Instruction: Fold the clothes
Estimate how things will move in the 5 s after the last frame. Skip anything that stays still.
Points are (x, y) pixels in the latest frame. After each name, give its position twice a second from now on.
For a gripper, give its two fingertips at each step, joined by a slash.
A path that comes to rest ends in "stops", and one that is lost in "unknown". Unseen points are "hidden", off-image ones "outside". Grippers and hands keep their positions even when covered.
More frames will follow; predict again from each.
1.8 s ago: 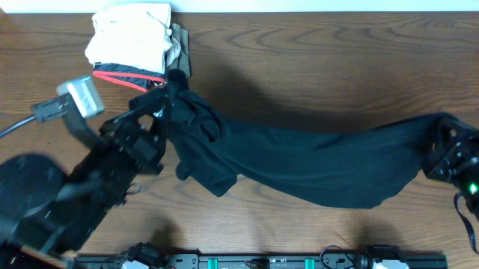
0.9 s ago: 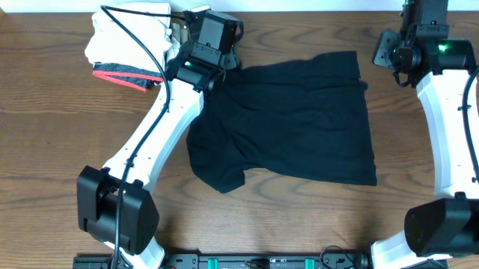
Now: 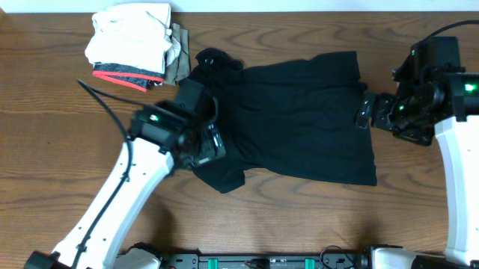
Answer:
black t-shirt: (283, 120) (283, 120) (283, 120) (283, 120) (279, 124) (278, 125) (278, 125) (278, 125) (278, 125) (278, 125) (278, 135)
robot's left gripper: (190, 161)/(225, 148) (203, 185)/(229, 162) (208, 189)/(229, 170) (217, 187)/(227, 178) (221, 188)/(221, 188) (221, 188)/(221, 187) (220, 188)/(221, 188) (220, 188)/(221, 188) (220, 188)/(221, 188) (220, 188)/(221, 188) (213, 199)/(214, 199)
robot's right gripper: (355, 120)/(396, 133) (344, 137)/(382, 152) (338, 146)/(374, 161) (338, 145)/(374, 160) (345, 144)/(380, 163) (349, 162)/(380, 187) (357, 171)/(380, 201) (357, 168)/(377, 198) (355, 170)/(374, 198) (360, 175)/(366, 184) (368, 193)/(368, 193)

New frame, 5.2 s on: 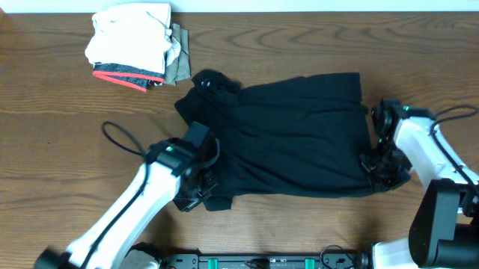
black t-shirt: (278, 140) (277, 140) (276, 145) (274, 149) stops
robot's left gripper: (213, 192)/(214, 192) (209, 192)/(210, 191) (205, 199)/(211, 194) (197, 210)/(222, 195) (215, 234)/(238, 218) (215, 244)/(235, 225) (223, 236)/(231, 228) (226, 229)/(227, 228) (207, 206)/(207, 206) (200, 201)/(201, 201) (200, 201)/(201, 200)
robot's right gripper: (376, 188)/(376, 188) (383, 179)/(383, 179) (380, 171)/(385, 176) (379, 172)/(387, 179) (365, 161)/(398, 185) (364, 161)/(397, 185) (364, 162)/(397, 186) (366, 163)/(400, 187) (374, 169)/(405, 196) (354, 187)/(382, 215) (348, 189)/(368, 209)

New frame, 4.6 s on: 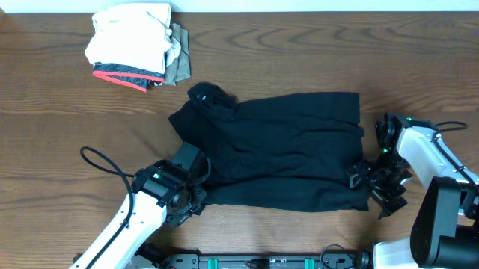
black t-shirt: (273, 152) (273, 152) (274, 152) (275, 148) (275, 135) (279, 137) (283, 143) (283, 143) (278, 149) (275, 152) (275, 152)
robot's left gripper: (200, 201)/(201, 201) (200, 201)/(201, 200) (200, 200)/(201, 200) (208, 183)/(209, 182) (217, 159)/(217, 158) (214, 168)/(215, 167) (220, 173)/(221, 173) (221, 171)/(221, 171) (210, 214)/(237, 205) (216, 177)/(243, 168) (223, 127)/(224, 127)
robot's right gripper: (352, 190)/(379, 217) (347, 189)/(364, 206) (351, 195)/(353, 197) (363, 189)/(363, 189) (379, 156)/(379, 156) (390, 156)/(394, 159) (399, 169)/(411, 180) (385, 175)/(388, 178) (372, 160)/(383, 169) (356, 124)/(384, 141) (350, 109)/(351, 109)

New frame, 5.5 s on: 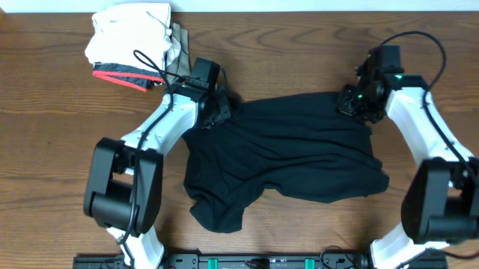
black t-shirt: (275, 152) (275, 152) (276, 149) (285, 138) (293, 126) (296, 119) stops
robot's left gripper: (229, 111)/(230, 111) (232, 108)/(233, 108) (234, 103)/(234, 102) (245, 93)/(245, 93) (253, 75)/(254, 75) (246, 54)/(247, 54) (221, 49)/(253, 42) (181, 89)/(221, 79) (168, 143)/(207, 128) (194, 165)/(226, 153) (201, 164)/(232, 157)
robot's right gripper: (340, 110)/(340, 110) (333, 116)/(333, 116) (337, 117)/(337, 117) (353, 99)/(354, 99) (373, 86)/(375, 87) (368, 78)/(374, 82) (386, 57)/(396, 62) (376, 78)/(412, 98) (388, 107)/(428, 131) (368, 158)/(404, 181) (354, 173)/(388, 195)

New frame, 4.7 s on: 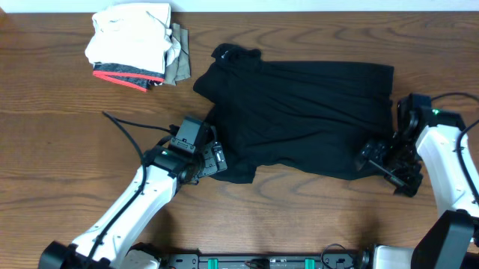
robot's left gripper: (198, 163)/(229, 154) (205, 165)/(235, 158) (216, 165)/(233, 163) (213, 172)/(216, 171) (208, 175)/(216, 172) stops
robot's right gripper: (359, 169)/(393, 191) (354, 173)/(387, 195) (353, 174)/(387, 196) (353, 174)/(387, 196) (355, 181)/(387, 206) (361, 178)/(387, 206) (373, 169)/(388, 189) (383, 171)/(397, 193) (378, 168)/(392, 191) (382, 176)/(385, 180) (382, 180)/(382, 180)

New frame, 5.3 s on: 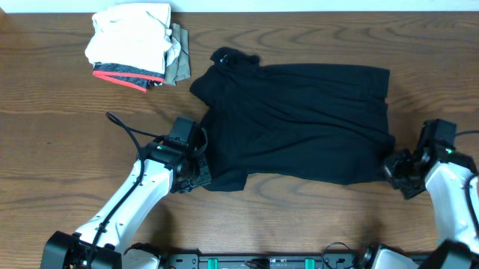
robot's left gripper: (205, 175)/(216, 171) (204, 177)/(216, 173) (199, 184)/(216, 179) (193, 182)/(224, 174) (198, 169)/(228, 165) (203, 169)/(229, 166) (208, 186)/(219, 184) (210, 193)/(211, 193) (198, 185)/(210, 180) (183, 175)/(211, 167) (195, 179)/(223, 175)
robot's right gripper: (389, 176)/(389, 176) (401, 183)/(404, 188) (399, 178)/(414, 202) (392, 177)/(409, 203) (390, 177)/(408, 203) stops

